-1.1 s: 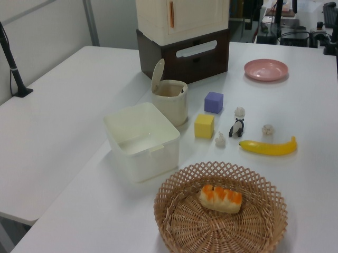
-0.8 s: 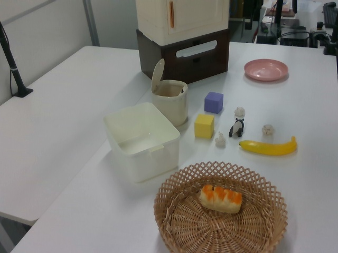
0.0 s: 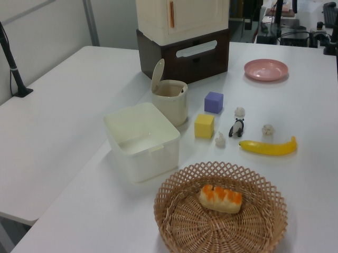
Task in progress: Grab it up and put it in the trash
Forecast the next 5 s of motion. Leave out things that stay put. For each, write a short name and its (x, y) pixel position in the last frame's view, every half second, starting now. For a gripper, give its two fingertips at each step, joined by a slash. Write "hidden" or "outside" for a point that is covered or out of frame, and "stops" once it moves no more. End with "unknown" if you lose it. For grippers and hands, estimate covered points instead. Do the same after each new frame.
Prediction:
gripper: (256, 22)/(248, 30) (256, 22)/(248, 30) (256, 22)/(248, 30) (254, 23)/(249, 31) (246, 29)/(247, 37) (238, 33)/(242, 41) (239, 37)/(240, 46) (242, 54)/(237, 63) (240, 84)/(233, 95) (240, 100)/(233, 111) (245, 109)/(241, 118)

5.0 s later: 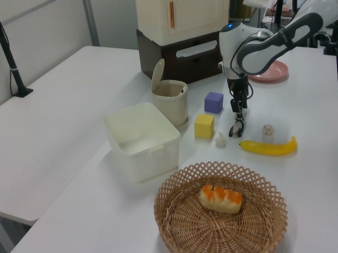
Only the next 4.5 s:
crumpled white paper ball: (240, 112) (239, 107) (224, 86) (202, 69) (183, 70) (175, 81) hidden hidden hidden hidden
gripper: (245, 108)/(240, 117) (242, 110)/(240, 114) (227, 88)/(225, 92) (203, 69)/(200, 73) (183, 72)/(180, 75) (178, 72)/(173, 79) (178, 69)/(172, 78) (192, 61)/(186, 71) (231, 45)/(224, 58) (256, 39)/(249, 50)

